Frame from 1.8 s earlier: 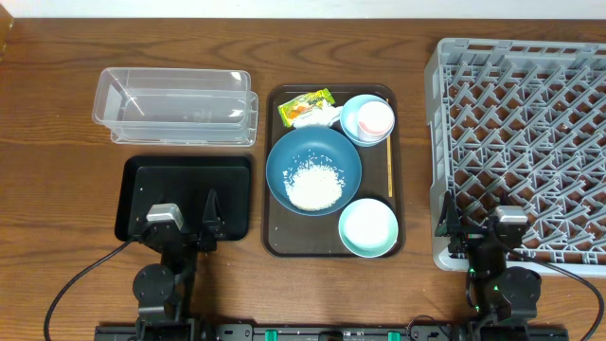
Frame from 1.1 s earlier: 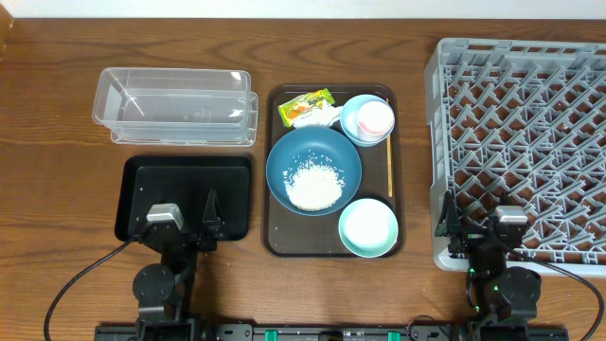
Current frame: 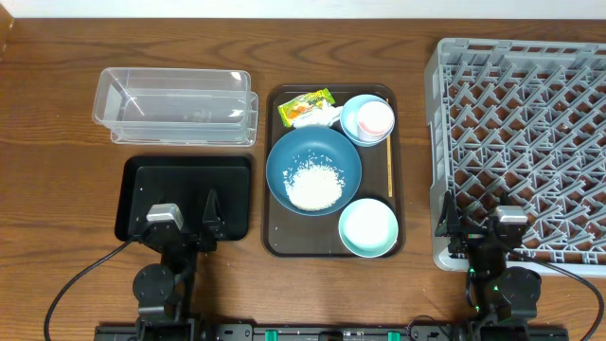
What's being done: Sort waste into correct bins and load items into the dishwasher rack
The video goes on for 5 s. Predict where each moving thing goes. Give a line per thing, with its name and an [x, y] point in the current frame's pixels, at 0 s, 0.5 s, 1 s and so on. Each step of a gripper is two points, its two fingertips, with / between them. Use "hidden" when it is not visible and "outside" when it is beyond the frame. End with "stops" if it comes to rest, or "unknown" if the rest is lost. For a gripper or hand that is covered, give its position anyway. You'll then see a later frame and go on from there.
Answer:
left gripper: [159, 192]/[212, 189] [166, 191]/[218, 190] [196, 192]/[236, 200] [233, 196]/[251, 212] [250, 180]/[258, 197] [316, 152]/[314, 182] [353, 165]/[367, 185] [354, 169]/[373, 182] [351, 170]/[370, 179] [352, 171]/[367, 178] [352, 171]/[363, 175]

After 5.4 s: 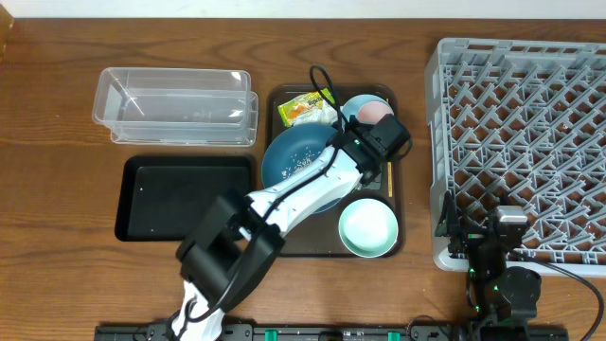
large dark blue plate: [309, 169] [296, 174] [275, 181] [232, 182] [226, 180] [226, 177] [215, 178] [199, 171] [194, 171] [189, 173] [192, 178]
white rice: [309, 185] [294, 192] [270, 201] [222, 202] [211, 199] [208, 199] [197, 207] stops
left gripper: [352, 170]/[359, 173] [339, 170]/[345, 173] [314, 170]/[321, 173] [261, 161]/[268, 163] [246, 155]/[252, 158] [237, 151]/[242, 154] [214, 150]/[219, 152] [190, 144]/[194, 147] [179, 143]/[184, 146] [173, 146]/[177, 149] [174, 150]/[179, 153]

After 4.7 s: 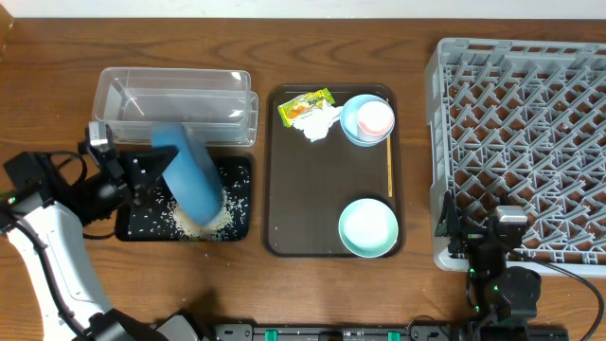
large dark blue plate: [189, 173] [193, 182] [184, 169] [208, 179] [270, 178] [301, 176] [308, 177] stops
left gripper: [173, 147]/[178, 150] [175, 152]/[180, 155] [172, 147]/[177, 150] [198, 156]/[204, 159] [288, 162]/[294, 165] [333, 172]/[340, 174] [343, 183]/[349, 185] [340, 187]/[362, 201] [316, 170]/[322, 202] [272, 173]/[275, 204] [223, 181]/[231, 208]
right gripper: [448, 191]/[504, 193] [448, 191]/[504, 193] [448, 191]/[504, 193] [448, 191]/[504, 193] [448, 191]/[504, 193] [448, 191]/[504, 193] [448, 191]/[504, 193] [448, 191]/[504, 193] [448, 191]/[504, 193] [439, 196]/[484, 193] [428, 203]/[459, 193]

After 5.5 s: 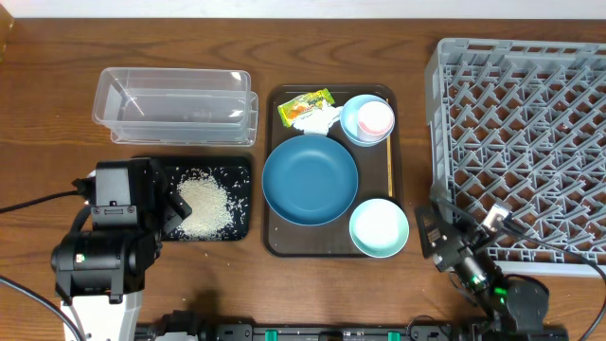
right gripper: [418, 209]/[435, 193] [393, 220]/[412, 201] [368, 231]/[389, 210] [344, 242]/[365, 218] [336, 247]/[364, 225] [330, 249]/[363, 228] [329, 250]/[363, 230] [329, 250]/[362, 232] [339, 244]/[358, 234] [346, 239]/[356, 234] [349, 236]/[359, 231]

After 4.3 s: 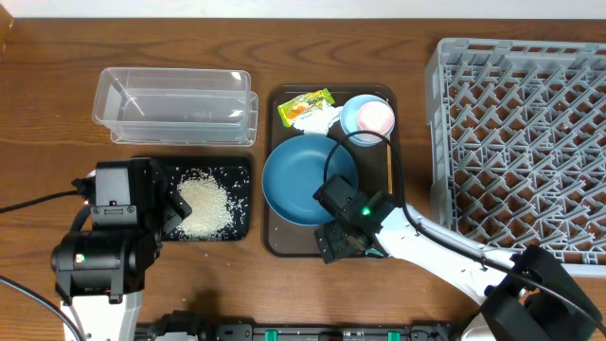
mint green bowl: [378, 227] [381, 226] [383, 225] [386, 224] [463, 151] [564, 78] [563, 57] [556, 71] [549, 84] [547, 89] [544, 94]
right gripper: [345, 241]/[355, 235] [348, 237]/[358, 232] [352, 234]/[360, 229] [355, 230]/[363, 226] [436, 153]/[442, 149] [545, 80]/[548, 75] [554, 62]/[558, 56] [560, 79]/[563, 73] [565, 96]/[569, 90] [564, 98]/[569, 87] [562, 101]/[568, 84]

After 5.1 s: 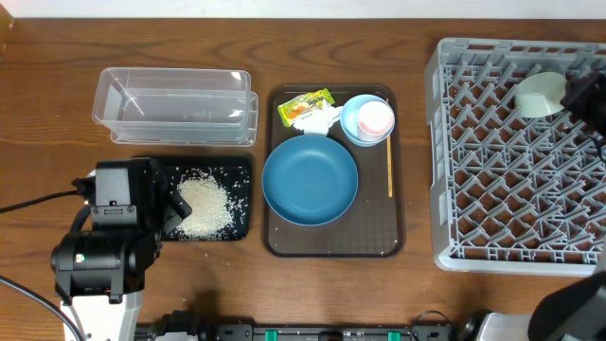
large dark blue plate: [310, 180] [310, 180] [310, 180] [310, 180] [310, 180] [310, 180] [310, 180] [310, 180] [310, 180] [315, 179] [353, 159]
right gripper: [562, 101]/[568, 83] [548, 88]/[559, 76] [547, 102]/[563, 84] [546, 99]/[552, 79] [517, 92]/[510, 74] [369, 108]/[369, 95] [317, 169]/[325, 149] [275, 218]/[290, 194] [272, 226]/[294, 206] [277, 213]/[290, 200] [313, 177]/[318, 171]

